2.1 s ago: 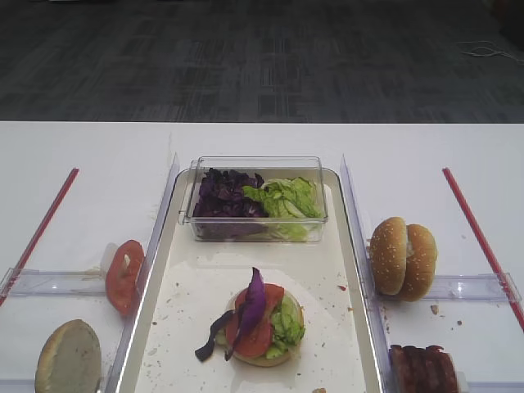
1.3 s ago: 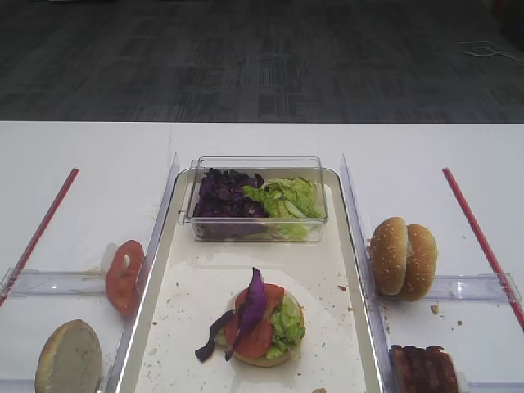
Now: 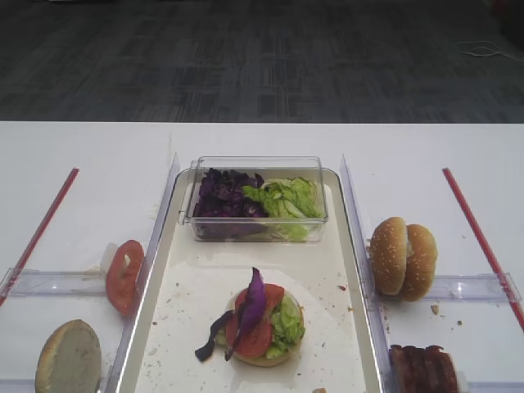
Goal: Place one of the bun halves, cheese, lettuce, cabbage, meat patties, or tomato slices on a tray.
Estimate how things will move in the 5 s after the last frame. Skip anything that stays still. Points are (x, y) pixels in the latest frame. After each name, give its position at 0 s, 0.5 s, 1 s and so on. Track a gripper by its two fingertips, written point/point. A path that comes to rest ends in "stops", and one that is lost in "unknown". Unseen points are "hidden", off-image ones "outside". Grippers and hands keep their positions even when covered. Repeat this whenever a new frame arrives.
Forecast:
robot's right gripper: outside outside outside outside (492, 236)/outside (477, 223)/outside (408, 216)/(471, 214) (359, 227)/(422, 224) (351, 245)/(406, 241) (358, 245)/(401, 242) (366, 254)/(394, 251)

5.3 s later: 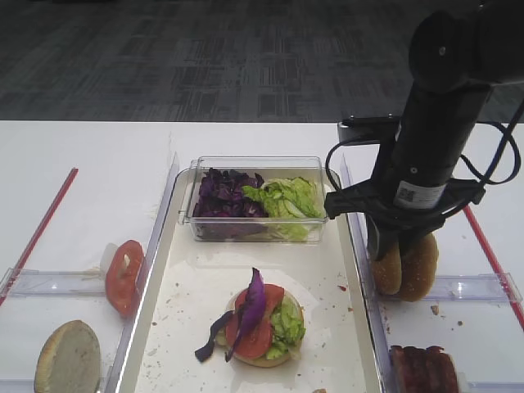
sesame bun top: (386, 256) (376, 248) (366, 241) (330, 244) (277, 254) (238, 260) (251, 256) (255, 291) (257, 304) (260, 308) (264, 311)
robot's right gripper: (374, 253)/(395, 250) (376, 253)/(396, 251) (374, 233)/(395, 231) (268, 215)/(286, 220) (227, 200)/(243, 210) (237, 251)/(252, 259) (254, 251)/(267, 261) (257, 281)/(269, 289) (262, 292)/(275, 299) (263, 294)/(291, 308) (271, 300)/(303, 312)

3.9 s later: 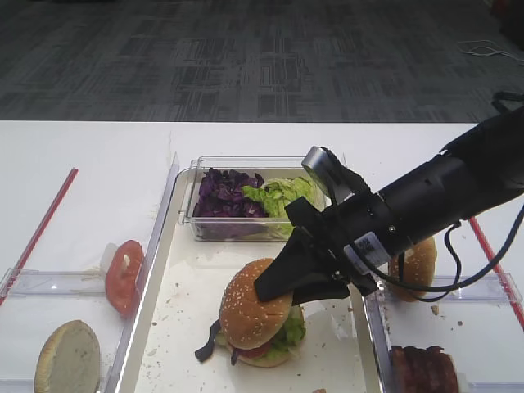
sesame bun top: (256, 304) (260, 307) (263, 311) stops
robot's right gripper: (260, 291)/(272, 299) (262, 292)/(288, 305) (269, 298)/(301, 311) (272, 304)/(310, 316) (276, 298)/(316, 310) (276, 280)/(316, 291) (300, 224)/(346, 231) (384, 219)/(440, 210) (437, 211)/(499, 205) (511, 224)/outside outside

